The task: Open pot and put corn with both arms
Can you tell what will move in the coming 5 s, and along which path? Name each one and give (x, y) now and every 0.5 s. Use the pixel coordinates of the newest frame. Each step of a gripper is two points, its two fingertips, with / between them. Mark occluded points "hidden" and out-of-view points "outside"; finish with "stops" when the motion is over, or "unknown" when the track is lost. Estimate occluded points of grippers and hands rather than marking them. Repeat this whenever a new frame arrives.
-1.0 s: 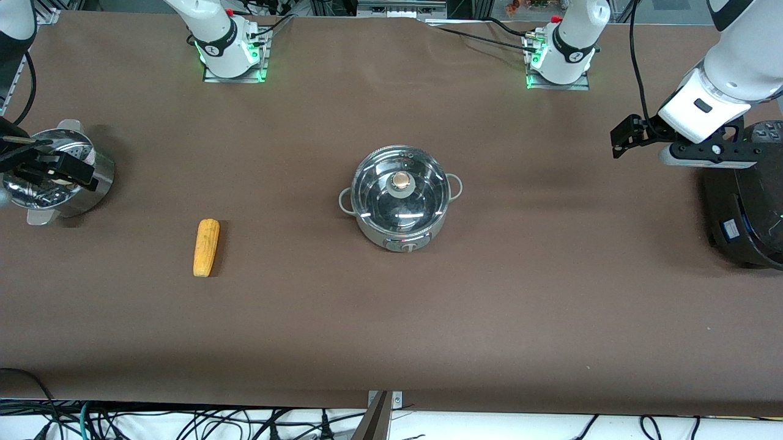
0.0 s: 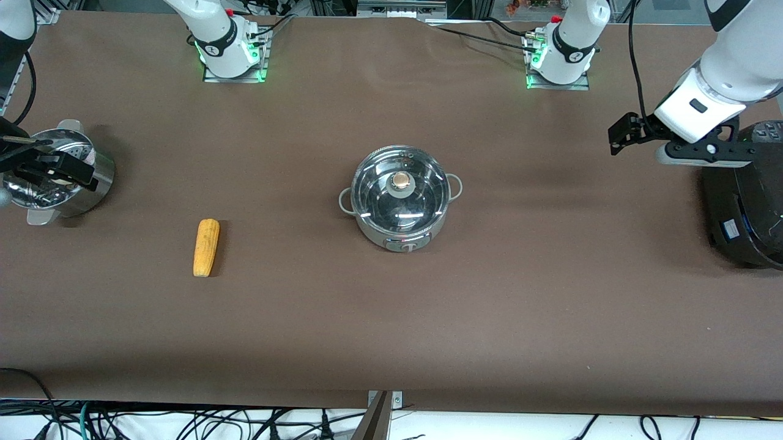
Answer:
yellow corn cob: (207, 247) (207, 247) (207, 247) (207, 247) (207, 247) (207, 247) (207, 247) (221, 240) (291, 207) (360, 174) (391, 192)
glass pot lid with knob: (400, 189) (400, 189) (400, 189) (400, 189) (400, 189) (400, 189) (404, 189) (438, 193) (505, 211) (571, 229) (569, 237)
robot's left gripper: (613, 150)/(661, 153) (538, 146)/(584, 155) (420, 148)/(462, 147) (381, 180)/(419, 180) (378, 180)/(414, 180) (387, 183)/(413, 184) (390, 181)/(409, 181) (436, 173)/(458, 171) (568, 186)/(592, 188) (585, 226)/(604, 230) (563, 231)/(586, 236)
robot's right gripper: (42, 181)/(93, 187) (42, 181)/(93, 187) (45, 183)/(95, 188) (99, 224)/(141, 228) (166, 255)/(198, 259) (183, 252)/(214, 254) (191, 247)/(220, 249) (202, 246)/(217, 247) (241, 223)/(254, 223) (351, 173)/(365, 172) (383, 184)/(395, 184)

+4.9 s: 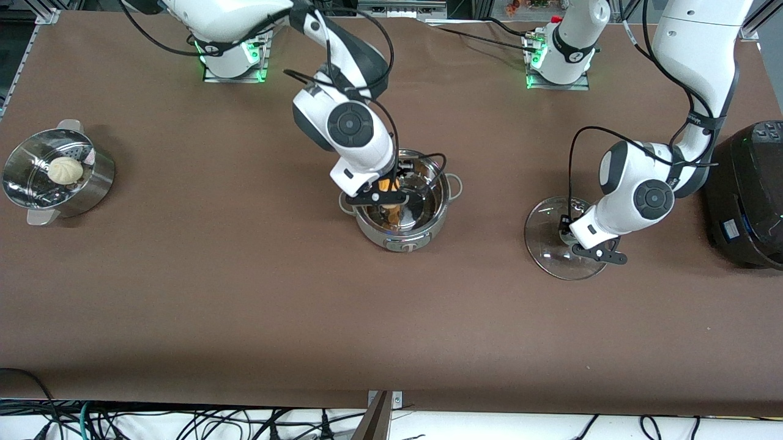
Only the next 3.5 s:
robot's left gripper: (564, 231)/(583, 235) (590, 196)/(632, 206) (625, 154)/(677, 166) (641, 173)/(693, 183) (658, 162)/(711, 169) stops
robot's right gripper: (383, 178)/(396, 177) (388, 191)/(400, 191) (390, 190)/(402, 190) (384, 193)/(407, 192) (376, 185)/(411, 183) (273, 182)/(316, 191) (111, 219)/(156, 230) (41, 156)/(86, 168)

